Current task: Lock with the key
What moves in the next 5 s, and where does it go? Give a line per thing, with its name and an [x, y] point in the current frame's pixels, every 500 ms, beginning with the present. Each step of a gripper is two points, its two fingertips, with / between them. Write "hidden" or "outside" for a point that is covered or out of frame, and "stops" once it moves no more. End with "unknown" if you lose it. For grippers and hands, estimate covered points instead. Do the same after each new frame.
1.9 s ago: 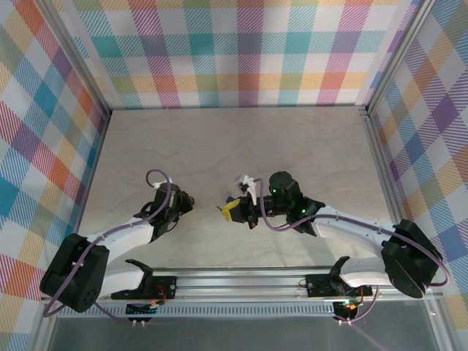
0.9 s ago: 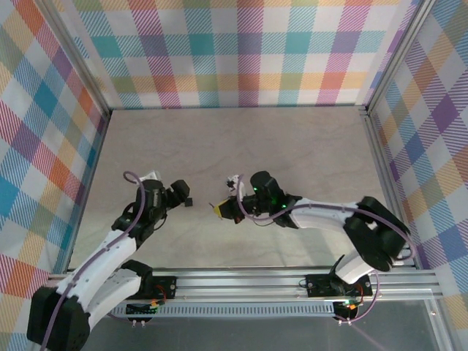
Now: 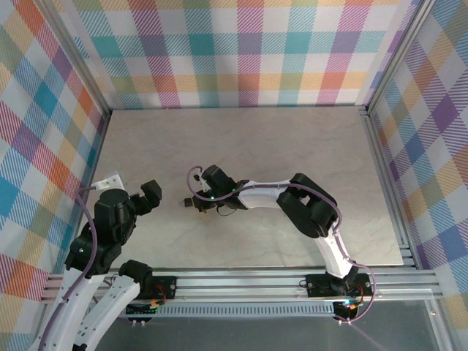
robot's left gripper: [124, 193]/[152, 182] [123, 194]/[151, 183] [130, 193]/[157, 184] [165, 196]/[189, 190] [197, 186]/[221, 183] [214, 187]/[233, 187] [221, 189]/[235, 189] [224, 190]/[236, 190] [226, 192]/[234, 192] stops
robot's right gripper: [195, 202]/[195, 202] [192, 205]/[200, 202] [196, 184]/[218, 175] [241, 186]/[267, 180] [264, 187]/[289, 182] [270, 189]/[295, 184] stops

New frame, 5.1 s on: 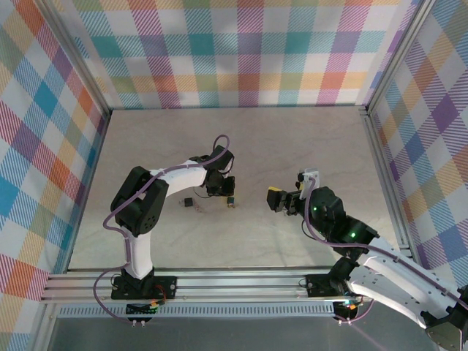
blue padlock: [230, 198] [235, 193] [240, 188] [246, 189] hidden hidden hidden hidden hidden hidden hidden
silver keys of blue padlock: [232, 205] [236, 200] [241, 195] [247, 197] hidden hidden hidden hidden hidden hidden hidden
robot's left gripper: [229, 193]/[231, 193] [230, 185]/[230, 185] [238, 177]/[238, 177] [248, 181]/[248, 181] [254, 186]/[254, 186] [256, 187]/[256, 187] [256, 187]/[257, 187] [255, 188]/[256, 188] [251, 188]/[251, 188] [248, 187]/[248, 187] [247, 185]/[247, 185]
robot's right gripper: [271, 188]/[295, 184] [265, 191]/[290, 186] [249, 201]/[270, 193] [246, 204]/[264, 196] [249, 202]/[262, 196] [251, 201]/[261, 196] [252, 198]/[258, 196] [253, 198]/[257, 196] [249, 202]/[259, 195] [247, 205]/[256, 199] [245, 203]/[255, 200]

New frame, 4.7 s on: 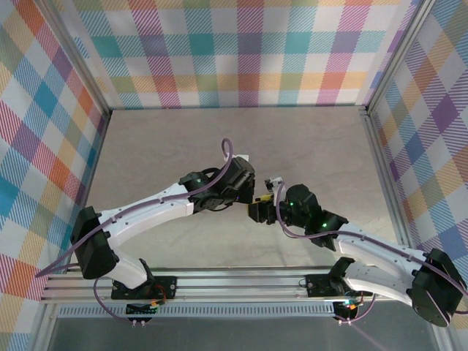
robot's left gripper: [248, 188]/[249, 188] [245, 184]/[245, 184] [244, 184]/[244, 184] [246, 182]/[247, 182] [248, 184]/[248, 184] [249, 184]/[249, 184] [248, 186]/[248, 186] [245, 183]/[255, 183] [227, 170]/[241, 170] [235, 182]/[245, 183] [238, 196]/[244, 199]
robot's right gripper: [247, 206]/[255, 201] [243, 202]/[253, 199] [242, 198]/[251, 196] [243, 197]/[250, 195] [245, 195]/[249, 194] [246, 194]/[248, 194] [247, 196]/[247, 196] [249, 196]/[249, 196] [250, 202]/[250, 202] [251, 209]/[251, 209] [251, 212]/[251, 212]

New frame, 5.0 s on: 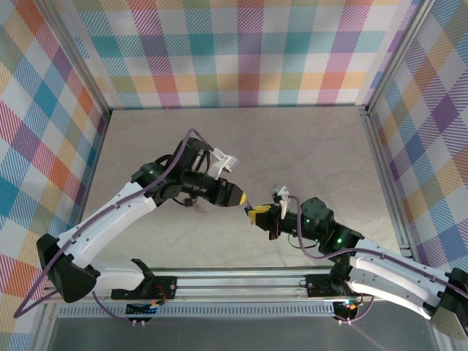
blue padlock: [248, 208] [248, 209] [248, 210] [247, 214] [242, 223] [239, 228] [239, 229] [238, 231] stops
silver keys of blue padlock: [252, 221] [253, 221] [253, 222] [252, 226] [249, 233] [247, 238] [247, 240] [246, 241] stops
robot's left gripper: [239, 196]/[244, 199] [242, 200]/[247, 202] [238, 204]/[242, 207] [234, 201]/[241, 206] [231, 211]/[236, 217] [231, 219]/[234, 224] [231, 223]/[233, 228] [232, 225]/[234, 229] [232, 229]/[232, 230] stops
robot's right gripper: [251, 213]/[251, 212] [251, 213]/[251, 212] [251, 214]/[252, 214] [250, 218]/[250, 218] [247, 228]/[247, 228] [243, 231]/[244, 231] [243, 232]/[243, 232] [242, 233]/[242, 233] [242, 235]/[242, 234] stops

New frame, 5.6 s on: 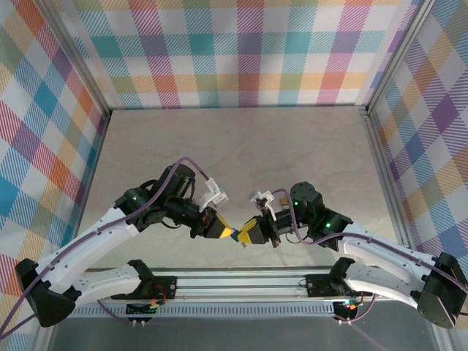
blue padlock: [235, 234] [233, 233] [233, 226] [234, 219] [236, 204] [237, 191] [235, 190] [237, 193] [239, 196] stops
silver keys of blue padlock: [244, 243] [241, 241] [242, 232] [242, 223] [244, 207] [245, 194] [244, 193] [245, 195] [247, 199] stops
robot's left gripper: [231, 234]/[231, 234] [229, 233]/[229, 233] [231, 229]/[231, 229] [229, 222]/[229, 222] [230, 204]/[230, 204] [228, 189]/[228, 189] [229, 190]/[229, 190] [231, 195]/[231, 196] stops
robot's right gripper: [239, 235]/[239, 235] [237, 232]/[237, 232] [237, 227]/[237, 224] [246, 222]/[247, 205] [256, 204]/[272, 193] [249, 204]/[262, 193] [239, 206]/[249, 194] [244, 203]/[250, 190] [247, 208]/[249, 198] [247, 208]/[248, 201] [248, 203]/[251, 196]

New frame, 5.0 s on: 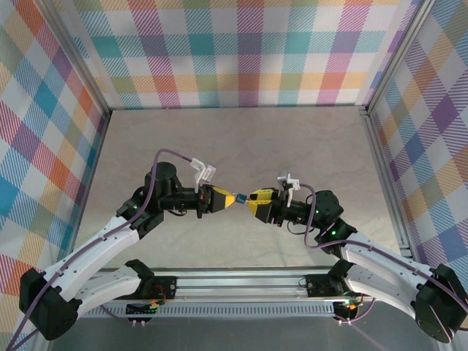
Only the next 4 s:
blue padlock: [240, 198] [240, 199] [241, 199] [241, 199] [241, 200] [240, 201] [237, 203] [232, 205] [228, 206]
silver keys of blue padlock: [249, 202] [249, 203] [249, 204] [250, 205] [251, 206] [265, 201] [275, 198] [278, 198] [281, 199]
robot's left gripper: [233, 198]/[233, 198] [233, 199]/[234, 199] [234, 198]/[234, 198] [234, 198]/[234, 199] [234, 199]/[234, 199] [234, 198]/[234, 198] [233, 204]/[233, 204] [225, 207]/[225, 207] [224, 204]/[224, 204]
robot's right gripper: [248, 203]/[251, 196] [247, 203]/[248, 198] [247, 202]/[248, 200] [248, 201]/[248, 201] [251, 202]/[251, 202] [262, 202]/[262, 202] [280, 193]/[280, 193] stops

